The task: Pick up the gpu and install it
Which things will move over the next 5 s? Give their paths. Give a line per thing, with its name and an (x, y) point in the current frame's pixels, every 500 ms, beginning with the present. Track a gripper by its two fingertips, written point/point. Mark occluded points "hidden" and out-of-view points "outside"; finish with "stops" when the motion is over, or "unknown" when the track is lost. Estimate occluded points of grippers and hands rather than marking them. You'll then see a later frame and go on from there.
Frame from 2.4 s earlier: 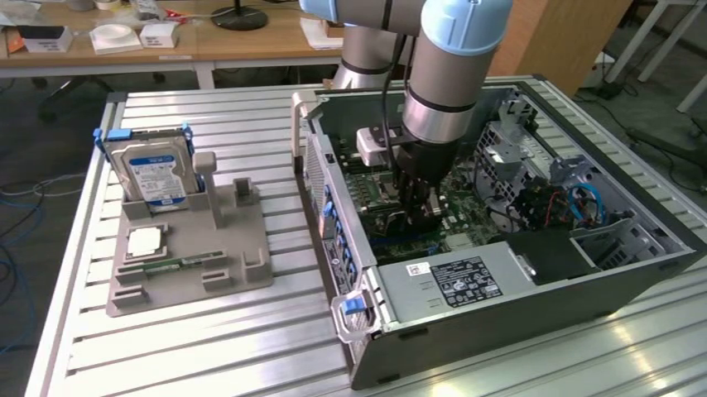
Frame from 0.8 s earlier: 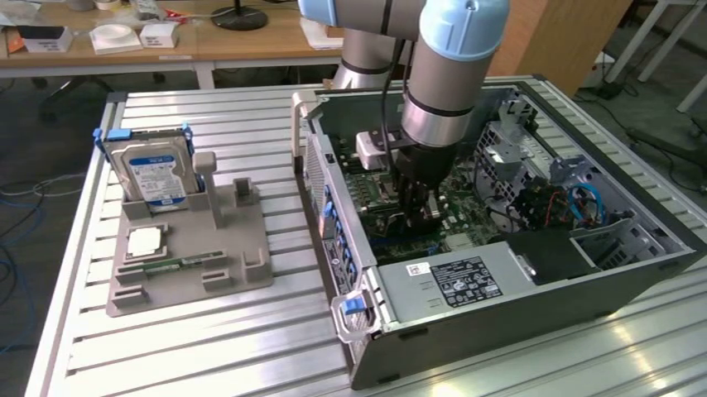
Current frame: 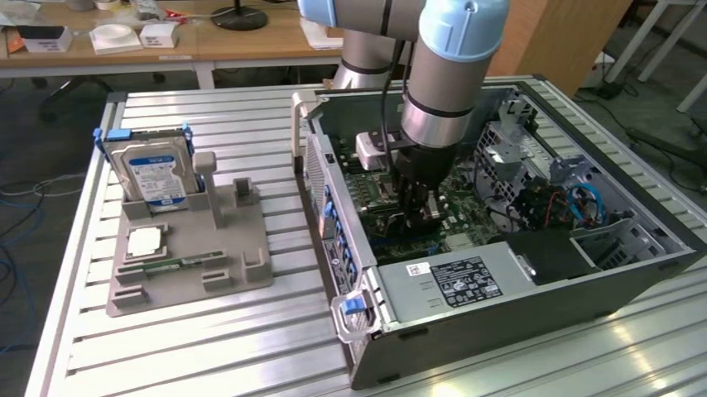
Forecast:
gripper: (402, 223)/(406, 231) (402, 223)/(406, 231) (402, 223)/(406, 231) (402, 223)/(406, 231) (402, 220)/(407, 232) (403, 218)/(408, 230) (404, 215)/(410, 227) (405, 211)/(411, 223) (407, 207)/(413, 219) (409, 203)/(415, 215) (411, 207)/(413, 211)

